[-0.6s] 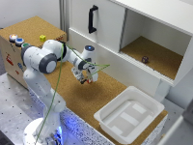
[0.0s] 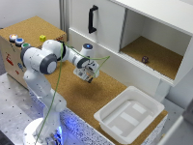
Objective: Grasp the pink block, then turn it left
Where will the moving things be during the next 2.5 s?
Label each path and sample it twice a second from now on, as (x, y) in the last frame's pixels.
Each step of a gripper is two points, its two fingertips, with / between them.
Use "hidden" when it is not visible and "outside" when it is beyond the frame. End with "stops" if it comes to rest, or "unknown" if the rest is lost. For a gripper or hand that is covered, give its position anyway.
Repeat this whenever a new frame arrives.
pink block: (88, 79) (86, 79) (83, 79) stops
gripper: (89, 75)/(86, 73) (89, 75)/(85, 75) (85, 74)/(83, 76) (85, 71)/(81, 75) (83, 70)/(73, 71) (79, 68)/(69, 64)

